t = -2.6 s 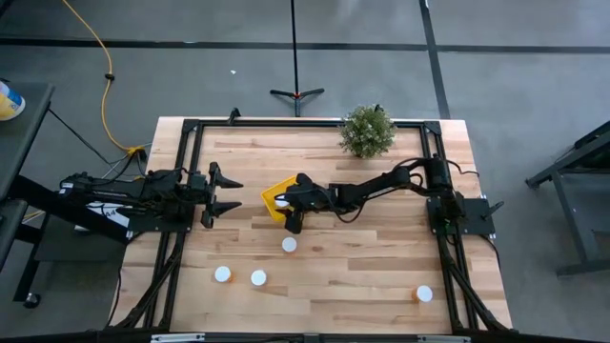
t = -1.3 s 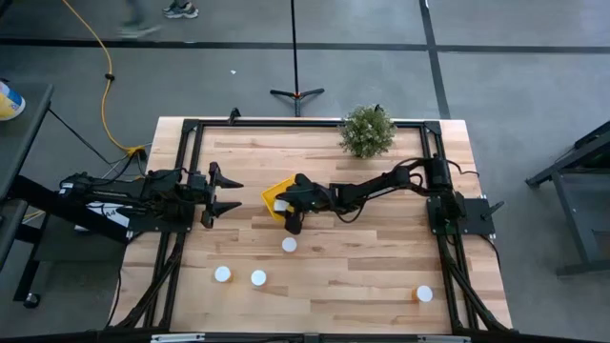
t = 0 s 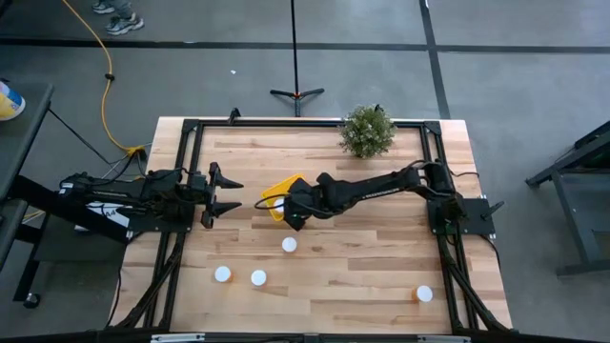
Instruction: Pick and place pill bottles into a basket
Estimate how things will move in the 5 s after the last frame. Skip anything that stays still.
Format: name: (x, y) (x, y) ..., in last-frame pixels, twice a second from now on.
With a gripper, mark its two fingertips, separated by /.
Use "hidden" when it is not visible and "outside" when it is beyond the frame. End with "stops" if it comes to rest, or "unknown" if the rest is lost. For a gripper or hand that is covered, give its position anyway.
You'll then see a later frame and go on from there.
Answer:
robot's right gripper: (301, 199)/(301, 199) (299, 199)/(300, 199) (298, 193)/(298, 193) (296, 196)/(296, 196) (298, 193)/(298, 193) (296, 197)/(296, 197) (290, 207)/(290, 207) (284, 211)/(284, 211) stops

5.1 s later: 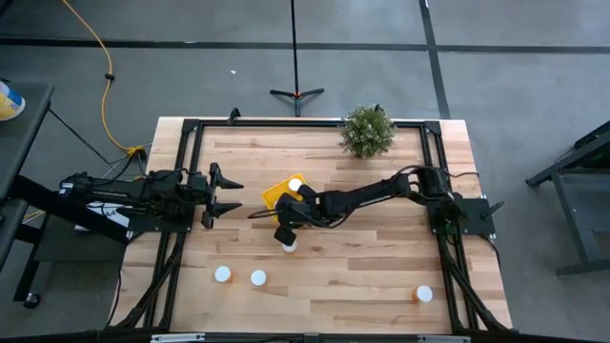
robot's right gripper: (282, 214)/(282, 214) (282, 211)/(282, 211) (280, 211)/(280, 211) (280, 206)/(280, 206) (274, 209)/(274, 209) (275, 205)/(275, 205) (280, 204)/(280, 204) (282, 203)/(282, 203) (289, 202)/(289, 202) (314, 227)/(315, 226) (318, 241)/(329, 227)

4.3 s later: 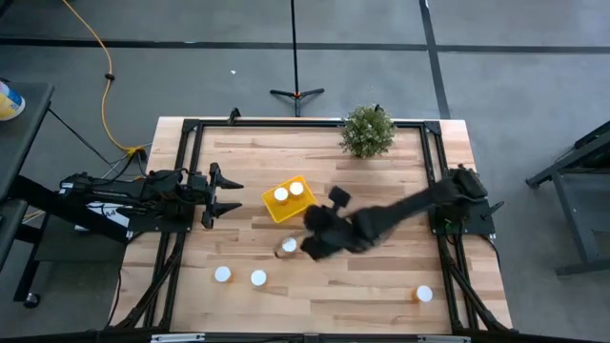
robot's right gripper: (309, 210)/(309, 210) (317, 252)/(323, 239) (324, 247)/(336, 235) (365, 276)/(381, 272) (390, 300)/(407, 295) (399, 302)/(417, 294) (411, 296)/(427, 287) (416, 297)/(431, 286) stops

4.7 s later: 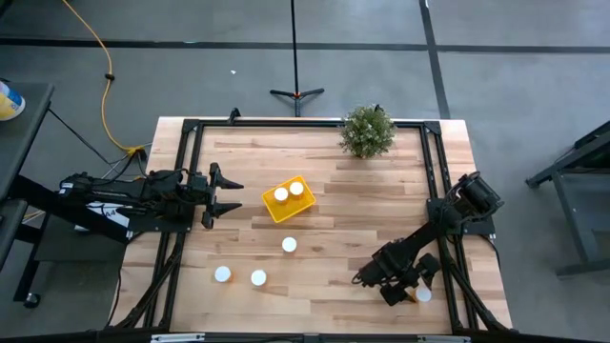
orange pill bottle with white cap: (420, 294) (420, 295) (420, 295) (410, 291) (382, 273) (346, 234) hidden hidden hidden hidden (316, 193)
robot's left gripper: (244, 186)/(242, 205) (244, 186)/(242, 205) (244, 186)/(242, 205) (244, 186)/(242, 205) (244, 186)/(242, 205) (244, 186)/(242, 205) (245, 193)/(242, 212) (263, 204)/(255, 228) (289, 206)/(280, 230) (304, 198)/(298, 223) (307, 192)/(305, 217)
robot's right gripper: (416, 301)/(430, 290) (417, 301)/(430, 291) (419, 302)/(429, 293) (408, 299)/(418, 291) (381, 283)/(391, 275) (338, 240)/(346, 232) (315, 213)/(321, 205) (314, 212)/(319, 204) (316, 214)/(320, 206) (317, 217)/(321, 208) (315, 207)/(319, 199)

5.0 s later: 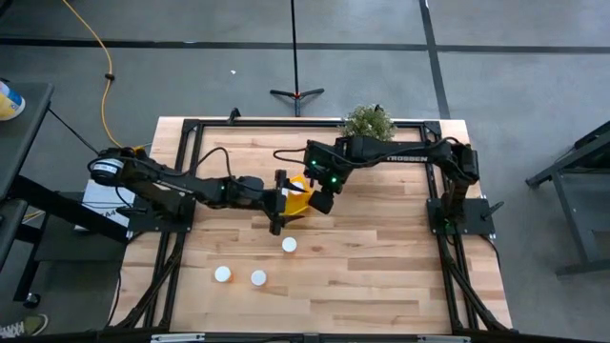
orange pill bottle with white cap: (316, 193) (312, 193) (311, 194) (311, 194) (311, 194) (311, 194) (312, 194) (309, 190) (303, 182) (301, 176) (300, 176)
robot's left gripper: (307, 192)/(305, 217) (312, 185)/(312, 210) (315, 186)/(314, 208) (315, 190)/(314, 203) (315, 190)/(314, 204) (314, 188)/(314, 201) (312, 189)/(312, 204) (308, 184)/(309, 199) (301, 176)/(303, 191) (297, 169)/(301, 183) (299, 169)/(302, 184)
robot's right gripper: (315, 207)/(319, 199) (313, 201)/(318, 194) (314, 200)/(318, 192) (314, 200)/(319, 192) (313, 200)/(319, 189) (303, 171)/(309, 159) (299, 119)/(305, 102) (323, 115)/(330, 98) (329, 151)/(333, 134) (334, 169)/(336, 152) (322, 176)/(320, 158)

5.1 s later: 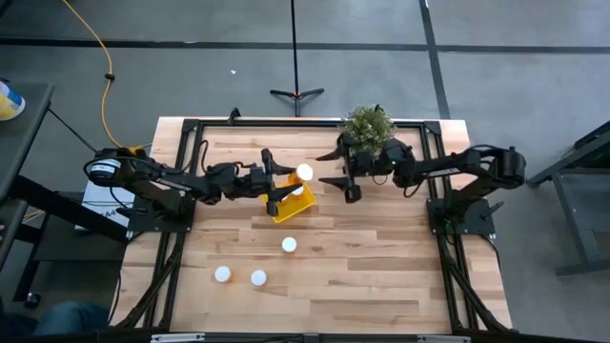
orange pill bottle with white cap: (300, 176) (299, 173) (302, 170) (307, 170) (308, 169) (309, 168) (309, 168) (308, 167) (302, 174) (297, 190) (296, 193)
robot's left gripper: (300, 169)/(302, 184) (299, 167)/(301, 182) (301, 164)/(303, 180) (307, 162)/(310, 178) (308, 162)/(310, 178) (308, 162)/(310, 178) (307, 160)/(311, 178) (302, 157)/(307, 183) (285, 161)/(289, 184) (282, 163)/(286, 185) (278, 162)/(282, 184)
robot's right gripper: (320, 178)/(317, 160) (310, 179)/(306, 162) (309, 179)/(305, 160) (310, 178)/(306, 159) (310, 177)/(306, 158) (310, 175)/(307, 161) (310, 174)/(307, 162) (309, 173)/(306, 161) (303, 179)/(301, 168) (299, 196)/(296, 187) (298, 201)/(296, 192)

